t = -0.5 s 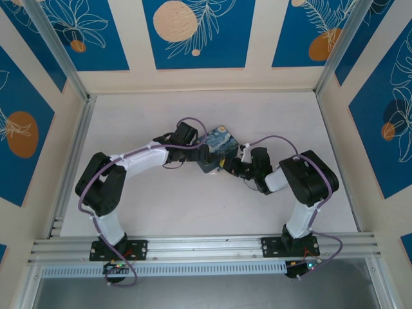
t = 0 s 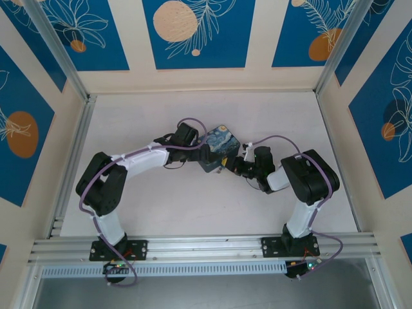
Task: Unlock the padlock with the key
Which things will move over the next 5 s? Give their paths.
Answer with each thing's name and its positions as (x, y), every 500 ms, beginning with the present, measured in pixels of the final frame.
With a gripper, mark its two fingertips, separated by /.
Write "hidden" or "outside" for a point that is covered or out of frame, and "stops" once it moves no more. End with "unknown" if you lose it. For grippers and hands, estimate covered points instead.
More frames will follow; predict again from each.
small blue padlock with keys: (221, 167) (226, 165) (231, 163) (232, 163) (232, 165) (233, 166) (233, 166) (232, 165) (232, 162) (233, 162) (237, 167)
robot's right gripper: (224, 161)/(225, 162) (228, 158)/(228, 158) (234, 157)/(234, 158) (234, 158)/(235, 158) (233, 161)/(235, 163) (234, 162)/(235, 163) (235, 163)/(235, 163) (234, 161)/(235, 161) (234, 158)/(234, 159) (238, 151)/(239, 151) (246, 155)/(247, 156)

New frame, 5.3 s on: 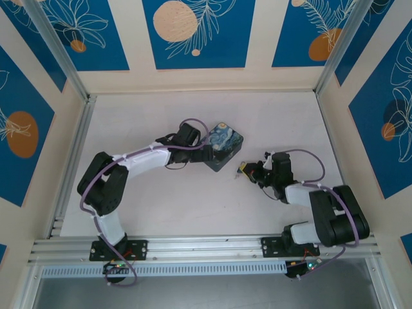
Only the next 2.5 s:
small blue padlock with keys: (240, 171) (243, 178) (246, 185) stops
robot's left gripper: (187, 157)/(208, 155) (174, 160)/(196, 159) (152, 152)/(177, 149) (115, 142)/(142, 140) (107, 153)/(131, 150) (119, 151)/(141, 150)
robot's right gripper: (242, 168)/(243, 168) (247, 182)/(252, 188) (258, 161)/(272, 176) (273, 138)/(294, 149) (271, 146)/(293, 151) (263, 142)/(284, 143)

